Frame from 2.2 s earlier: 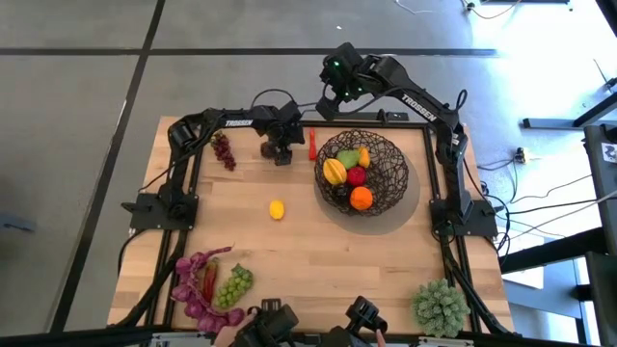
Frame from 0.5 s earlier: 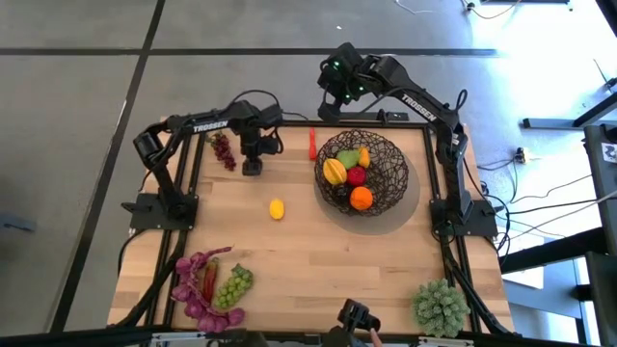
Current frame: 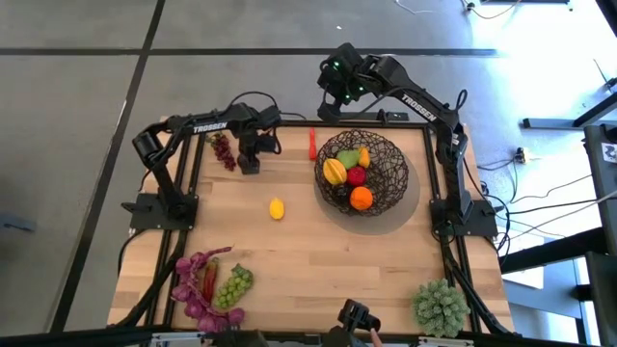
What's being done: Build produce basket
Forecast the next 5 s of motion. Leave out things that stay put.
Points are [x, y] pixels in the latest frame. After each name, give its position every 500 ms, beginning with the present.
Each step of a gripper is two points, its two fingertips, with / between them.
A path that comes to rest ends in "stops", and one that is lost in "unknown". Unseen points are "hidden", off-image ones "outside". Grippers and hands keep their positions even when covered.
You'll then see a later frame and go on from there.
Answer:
dark purple plum: [267, 144] [266, 142] hidden hidden hidden hidden hidden [272, 129] [297, 124] [334, 139] [347, 160]
robot's left gripper: [252, 154]/[252, 167] [249, 151]/[250, 164] [245, 148]/[251, 160] [245, 153]/[252, 164] [246, 157]/[253, 167] [247, 157]/[254, 166] [249, 154]/[255, 162] [257, 134]/[262, 144] [294, 111]/[295, 124] [332, 127]/[330, 141] [347, 152]/[343, 164]
robot's right gripper: [319, 111]/[328, 93] [319, 111]/[328, 93] [319, 111]/[328, 93] [319, 111]/[328, 93] [319, 111]/[328, 93] [319, 111]/[328, 93] [320, 110]/[329, 92] [336, 103]/[345, 83] [355, 105]/[366, 86] [367, 111]/[379, 92] [365, 119]/[377, 102]

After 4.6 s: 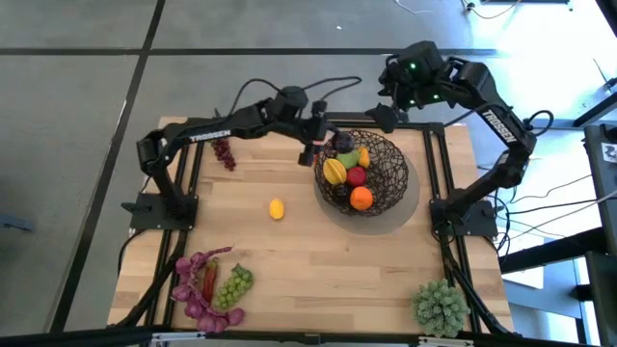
dark purple plum: [343, 143] [348, 166] [346, 173] stops
robot's left gripper: [340, 134]/[337, 148] [347, 159]/[343, 170] [343, 166]/[340, 177] [343, 165]/[340, 176] [343, 164]/[340, 175] [342, 164]/[340, 176] [342, 164]/[340, 176] [342, 164]/[340, 176] [341, 166]/[339, 178] [343, 163]/[339, 179] [340, 146]/[337, 163]
robot's right gripper: [366, 113]/[378, 95] [366, 120]/[378, 104] [365, 119]/[378, 103] [365, 119]/[378, 103] [365, 119]/[378, 103] [369, 129]/[379, 112] [370, 143]/[374, 124] stops

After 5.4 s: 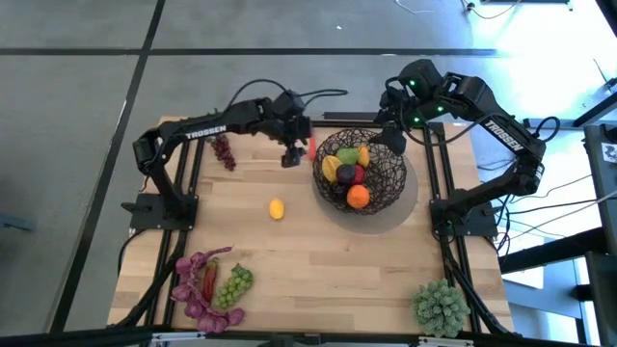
green grape bunch: [234, 286] [234, 286] [234, 286] [234, 286] [233, 288] [230, 291] [231, 292] [231, 292] [245, 273] [270, 242] [294, 210]
robot's left gripper: [307, 138]/[307, 153] [262, 160]/[267, 173] [239, 180]/[248, 192] [222, 224]/[231, 237] [232, 257]/[240, 270] [231, 284]/[237, 299] [234, 281]/[241, 297] [236, 284]/[243, 298] [243, 287]/[245, 292] [258, 265]/[259, 266] [294, 215]/[295, 217]
robot's right gripper: [368, 141]/[373, 123] [367, 140]/[372, 121] [365, 139]/[369, 121] [361, 156]/[361, 137] [359, 170]/[357, 149] [359, 178]/[355, 156] [360, 183]/[353, 160] [360, 183]/[354, 160] [360, 183]/[354, 160] [376, 179]/[367, 154] [384, 168]/[380, 142]

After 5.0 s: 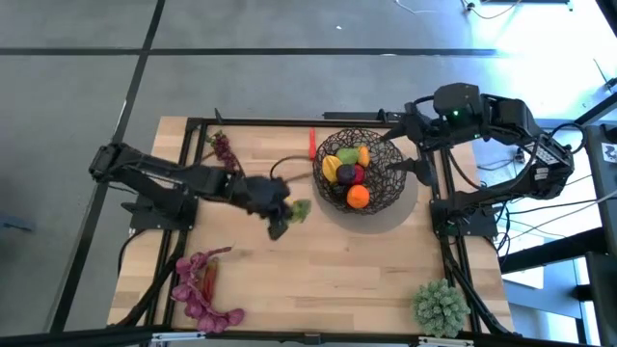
green grape bunch: [294, 210] [308, 176] [314, 163] [314, 164] [315, 166] [315, 166] [315, 166] [314, 166] [314, 167] [308, 173] [301, 196]
yellow lemon: [277, 209] [277, 209] [277, 209] [277, 209] [277, 209] [277, 209] [277, 209] [277, 209] [277, 209] [277, 209] [264, 206]
robot's left gripper: [294, 215]/[295, 217] [315, 166]/[315, 167] [315, 164]/[315, 165] [315, 167]/[316, 168] [315, 167]/[316, 168] [314, 168]/[314, 169] [313, 167]/[314, 170] [312, 163]/[313, 167] [312, 162]/[314, 170] [304, 173]/[306, 181] [302, 186]/[303, 194]
robot's right gripper: [384, 168]/[380, 142] [380, 164]/[379, 139] [354, 166]/[354, 142] [326, 176]/[324, 150] [311, 178]/[310, 156] [311, 175]/[310, 160] [312, 175]/[311, 160] [311, 175]/[311, 159] [311, 175]/[310, 159] [311, 175]/[310, 159] [312, 170]/[311, 166]

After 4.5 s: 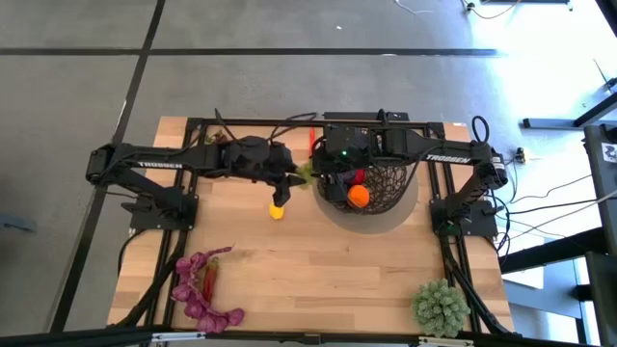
green grape bunch: [308, 173] [301, 196] [294, 219] [291, 228] [291, 228] [292, 228] [293, 228] [293, 228] hidden hidden hidden
yellow lemon: [277, 209] [264, 206] [251, 203] [241, 204] [240, 208] stops
robot's left gripper: [304, 173]/[306, 181] [302, 186]/[303, 194] [290, 191]/[291, 200] [259, 204]/[260, 212] [249, 210]/[249, 219] stops
robot's right gripper: [311, 175]/[310, 159] [312, 170]/[311, 166] [311, 170]/[311, 168] [307, 175]/[307, 173] [302, 214]/[302, 203] [292, 236]/[293, 227] [289, 232]/[291, 224] [295, 233]/[297, 224] [302, 240]/[301, 231] [305, 236]/[302, 227] [303, 231]/[302, 230]

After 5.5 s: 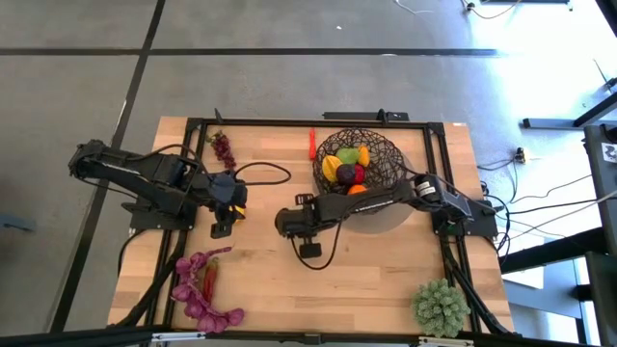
green grape bunch: hidden hidden [323, 169] [344, 130] [389, 130] [388, 137] [381, 142] stops
robot's left gripper: [246, 209]/[245, 218] [246, 209]/[245, 218] [247, 209]/[246, 218] [258, 207]/[257, 216] [275, 180]/[275, 190] [279, 151]/[281, 161] [279, 144]/[280, 154] stops
robot's right gripper: [300, 229]/[300, 228] [289, 211]/[289, 211] [323, 182]/[323, 182] [348, 143]/[348, 143] [394, 143]/[394, 143] [387, 145]/[387, 145] [380, 151]/[380, 151] [380, 155]/[380, 155] [376, 156]/[377, 155] [374, 156]/[380, 153] [369, 152]/[376, 147]

